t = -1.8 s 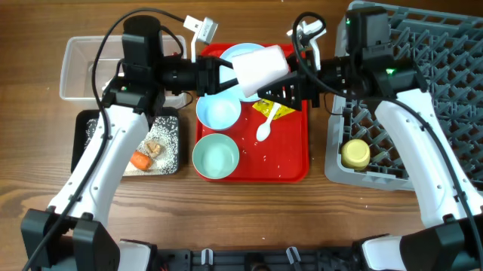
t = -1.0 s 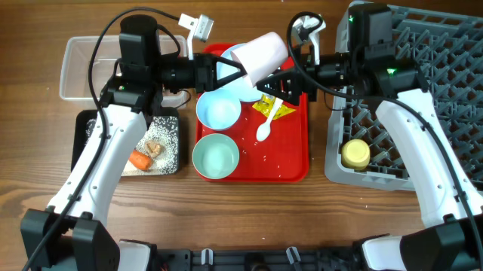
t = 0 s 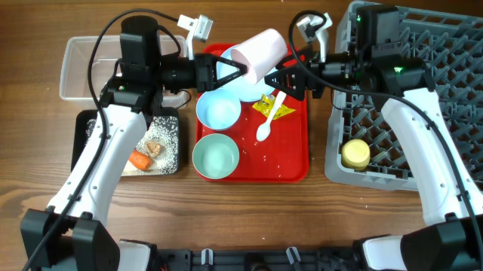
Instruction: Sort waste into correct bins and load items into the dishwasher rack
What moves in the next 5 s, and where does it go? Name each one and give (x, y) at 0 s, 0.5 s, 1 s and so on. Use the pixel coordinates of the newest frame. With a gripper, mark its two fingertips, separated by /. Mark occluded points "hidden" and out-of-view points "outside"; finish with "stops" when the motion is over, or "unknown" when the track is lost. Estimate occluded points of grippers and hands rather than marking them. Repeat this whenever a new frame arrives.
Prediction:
pale pink cup: (260, 55) (268, 73) (268, 84) (263, 89) (262, 90) (265, 90) (265, 90) (262, 88) (315, 56) (368, 101) (380, 120)
robot's left gripper: (246, 70)/(246, 70) (250, 77)/(250, 77) (250, 85)/(250, 85) (248, 89)/(248, 89) (247, 88)/(247, 88) (248, 88)/(248, 88) (248, 87)/(247, 87) (248, 84)/(248, 87) (245, 83)/(248, 85) (194, 95)/(226, 88) (192, 95)/(225, 88)
robot's right gripper: (266, 79)/(276, 66) (296, 59)/(317, 51) (317, 56)/(324, 46) (292, 82)/(286, 62) (282, 93)/(274, 74) (275, 97)/(267, 77) (266, 100)/(261, 83) (265, 97)/(263, 80) (319, 63)/(325, 54) (362, 100)/(387, 107) (413, 129)/(442, 145)

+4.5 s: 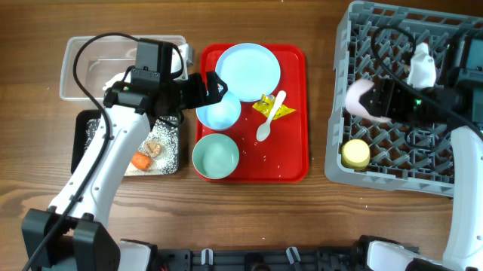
pale pink cup: (368, 101) (380, 120) (391, 140) (403, 160) (398, 163) (398, 163) hidden (398, 163) (398, 163) (398, 163) hidden
yellow wrapper: (273, 108) (273, 108) (273, 108) (273, 108) (273, 108) (273, 108) hidden (272, 108) (268, 109) (263, 111) (261, 114)
robot's right gripper: (362, 100)/(387, 107) (413, 129)/(442, 145) (402, 146)/(430, 161) (393, 147)/(426, 166) (391, 126)/(428, 148) (282, 86)/(314, 91) (254, 118)/(271, 122) (261, 117)/(275, 120) (264, 121)/(267, 122) (261, 123)/(264, 124) (268, 108)/(268, 108)

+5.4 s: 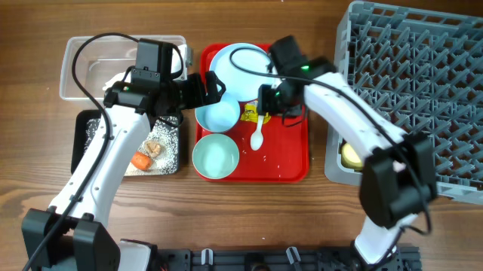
white plastic spoon: (260, 124) (260, 122) (269, 112) (355, 92) (427, 137) (451, 165) (445, 172) (442, 175) hidden hidden (442, 175)
robot's left gripper: (192, 96)/(224, 88) (192, 96)/(224, 88) (192, 96)/(224, 88) (192, 96)/(224, 88) (192, 96)/(224, 88) (192, 96)/(224, 88) (192, 96)/(224, 88) (192, 96)/(224, 88) (192, 96)/(224, 88) (193, 96)/(225, 88) (260, 108)/(294, 117)
robot's right gripper: (257, 112)/(273, 114) (256, 128)/(258, 129) (266, 117)/(267, 117) (350, 83)/(351, 83) (442, 133)/(442, 134) (457, 168)/(457, 175) (456, 145)/(458, 183) (434, 108)/(440, 145) (375, 49)/(385, 68) (331, 70)/(366, 86) (391, 78)/(426, 104)

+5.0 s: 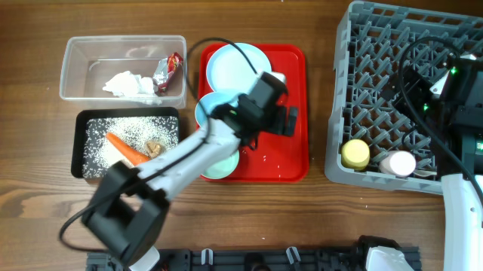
yellow wrapper: hidden (257, 117) (245, 105) (196, 60) hidden (153, 78) stops
light blue bowl: (217, 112) (217, 112) (217, 112) (217, 112) (217, 112) (217, 112) (223, 112) (298, 80) (363, 36) (400, 15) (397, 35)
robot's left gripper: (260, 108)/(294, 117) (270, 112)/(279, 114) (278, 107)/(278, 107) (191, 47)/(191, 47) (168, 88)/(203, 87) (138, 82)/(177, 69) (132, 102)/(172, 89) stops
robot's right gripper: (391, 78)/(426, 104) (390, 83)/(425, 109) (390, 84)/(426, 110) (392, 84)/(428, 110) (355, 79)/(391, 92) (240, 98)/(261, 99) (236, 122)/(240, 122) (300, 84)/(301, 84) (415, 42)/(415, 42) (421, 25)/(421, 25) (410, 34)/(410, 34)

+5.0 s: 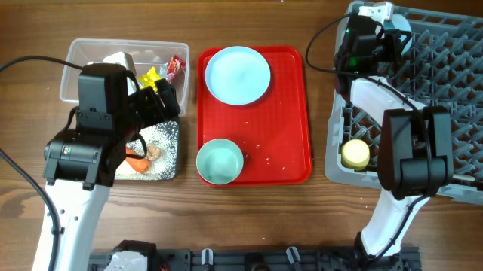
light blue bowl: (397, 35) (387, 40) (376, 45) (366, 50) (364, 49) stops
green bowl: (220, 161) (220, 161) (220, 161) (220, 161) (220, 161) (220, 161) (220, 158) (222, 151) (223, 144) (265, 106) (329, 76)
robot's right gripper: (410, 34)/(410, 34) (404, 33)/(410, 32) (384, 32)/(406, 29) (368, 40)/(400, 34) (351, 29)/(386, 27) (258, 98)/(291, 91) (234, 147)/(250, 147) (239, 150)/(241, 150) (237, 149)/(240, 150) (285, 107)/(286, 107) (408, 64)/(409, 64)

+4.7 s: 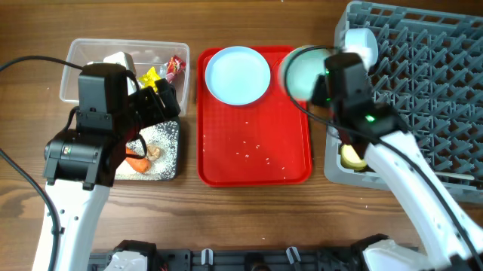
green bowl: (306, 73) (344, 79) (381, 84) (365, 93) (360, 99) (358, 103) stops
light blue plate: (238, 75) (238, 75) (238, 75) (238, 75) (238, 75) (238, 75) (238, 75) (238, 75) (237, 81) (235, 88) (295, 36)
robot's right gripper: (341, 76)/(341, 76) (400, 69)/(400, 69) (385, 78)/(399, 68) (352, 79)/(369, 64) (333, 79)/(361, 61) (248, 86)/(282, 67) (261, 72)/(294, 74) (253, 76)/(277, 83) (262, 92)/(263, 93) (268, 88)/(268, 88) (337, 37)/(337, 37)

